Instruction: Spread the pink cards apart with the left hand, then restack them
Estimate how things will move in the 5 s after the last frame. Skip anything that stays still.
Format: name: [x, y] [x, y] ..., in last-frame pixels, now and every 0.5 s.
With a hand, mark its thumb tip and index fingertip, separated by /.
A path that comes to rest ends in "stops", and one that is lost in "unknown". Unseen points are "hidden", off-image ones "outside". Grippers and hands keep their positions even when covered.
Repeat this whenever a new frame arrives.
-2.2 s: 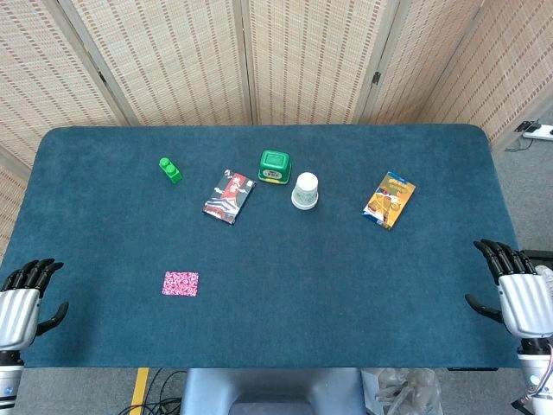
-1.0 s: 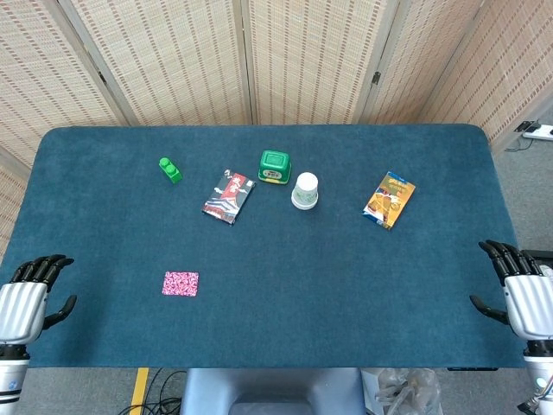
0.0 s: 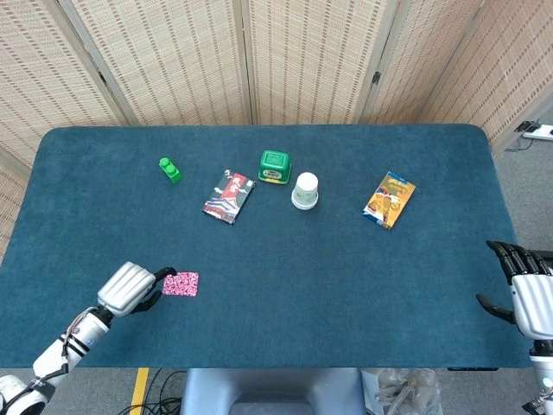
pink patterned card: [181, 284] [181, 284] [181, 284] [178, 290] [175, 299] [175, 299] [175, 305] [176, 319] [176, 325] stops
pink patterned card: [181, 284] [181, 284] [181, 284] [180, 285] [180, 287] [180, 287] [179, 290] [179, 297] [179, 297] [179, 297] [187, 295]
left robot hand: [160, 292]/[175, 273] [164, 302]/[181, 281] [160, 299]/[176, 277] [157, 304]/[172, 283] [156, 315]/[172, 295] [158, 312]/[175, 293] [158, 312]/[174, 293] [160, 323]/[176, 303] [156, 319]/[172, 299] [147, 317]/[161, 297] [153, 319]/[168, 300]
right robot hand: [477, 296]/[486, 242] [476, 295]/[485, 242] [478, 296]/[487, 242] [479, 295]/[489, 242] [480, 296]/[491, 243] [481, 297]/[492, 244] [482, 297]/[493, 244] [485, 298]/[496, 245] stops

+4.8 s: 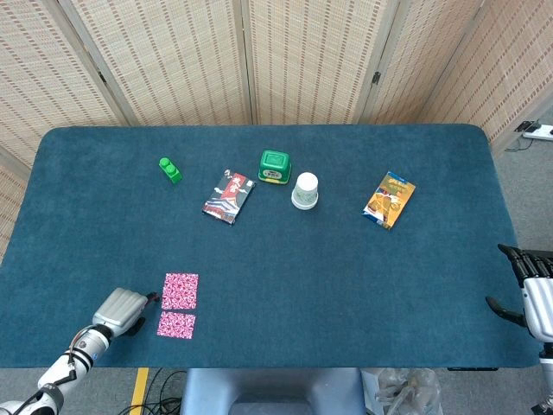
pink patterned card: [179, 297] [199, 292] [200, 290] [201, 290] [204, 290] [211, 290] [211, 290] [212, 292] [215, 306] stops
left robot hand: [143, 318]/[158, 299] [168, 321]/[183, 302] [164, 313]/[179, 294] [163, 311]/[178, 291] [172, 309]/[188, 290] [191, 299]/[206, 280] [188, 290]/[203, 270] [193, 295]/[207, 275] [202, 306]/[219, 286] [200, 301]/[216, 281] [175, 300]/[188, 271]
right robot hand: [486, 297]/[499, 245] [489, 298]/[502, 246] [489, 298]/[502, 246] [489, 299]/[502, 247] [492, 299]/[505, 247] [495, 300]/[509, 248] [496, 302]/[510, 249] [496, 301]/[510, 249] [497, 301]/[511, 249] [496, 300]/[511, 247] [491, 298]/[503, 246]

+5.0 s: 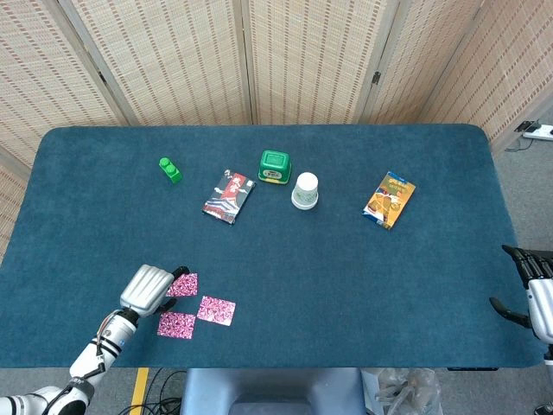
pink patterned card: [181, 284] [181, 284] [181, 284] [181, 284] [181, 284] [181, 285] [177, 288] [170, 303] [166, 314] [175, 324] [176, 326]
left robot hand: [175, 300]/[188, 271] [175, 297]/[187, 271] [174, 297]/[184, 270] [175, 297]/[186, 271] [176, 297]/[185, 271] [176, 298]/[186, 271] [171, 300]/[181, 273] [163, 315]/[174, 288] [158, 326]/[170, 300] [162, 336]/[174, 309] [166, 338]/[177, 311]

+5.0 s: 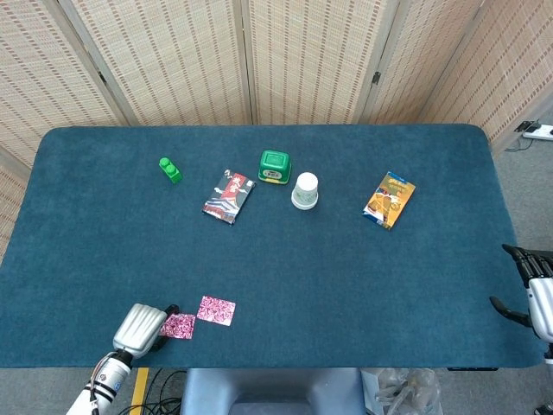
pink patterned card: [216, 310] [216, 310] [216, 310] [216, 310] [216, 310] [216, 310] [215, 310] [213, 309] [197, 306] [177, 314] [176, 322]
left robot hand: [166, 338]/[177, 311] [168, 336]/[179, 310] [166, 339]/[178, 310] [183, 329]/[197, 300] [200, 325]/[215, 298] [205, 322]/[219, 297] [205, 321]/[218, 296] [201, 320]/[214, 295] [186, 317]/[197, 291] [166, 326]/[175, 299] [164, 336]/[173, 308]

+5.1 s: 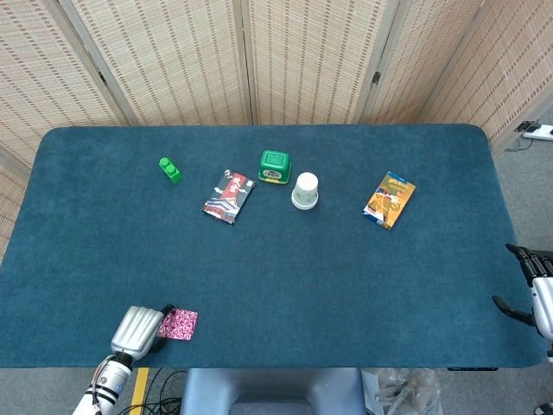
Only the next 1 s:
left robot hand: [165, 339]/[174, 310] [165, 336]/[175, 304] [146, 306]/[152, 273]

